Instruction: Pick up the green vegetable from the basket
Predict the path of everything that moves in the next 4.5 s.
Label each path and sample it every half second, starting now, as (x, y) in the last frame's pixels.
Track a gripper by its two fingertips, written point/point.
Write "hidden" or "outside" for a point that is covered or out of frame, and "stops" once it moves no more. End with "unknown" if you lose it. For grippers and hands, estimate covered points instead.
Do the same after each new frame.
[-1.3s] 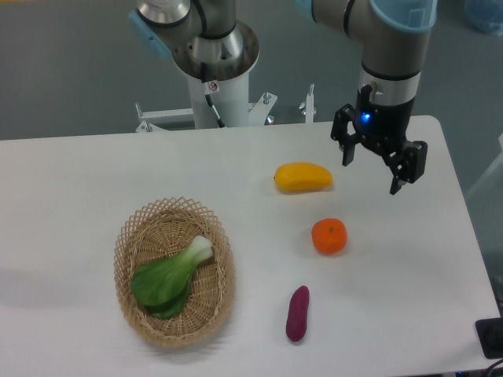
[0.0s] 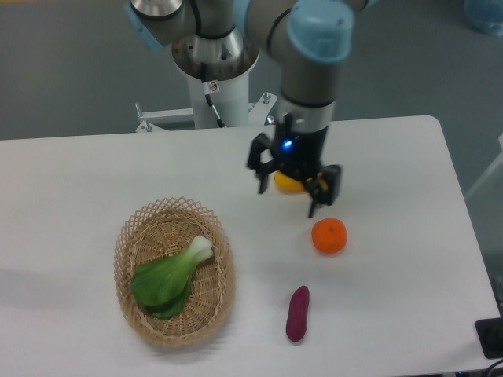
green bok choy: (169, 278) (169, 278) (169, 278) (169, 278) (169, 278) (168, 280) (168, 283) (204, 277) (250, 267) (296, 257)
gripper: (311, 214)/(264, 193) (234, 235)/(194, 212) (210, 254)/(177, 230) (207, 267)/(173, 245) (206, 266)/(173, 245) (199, 266)/(178, 253) (195, 265)/(182, 257) (197, 269)/(185, 261) (246, 263)/(231, 256) (324, 236)/(308, 227)

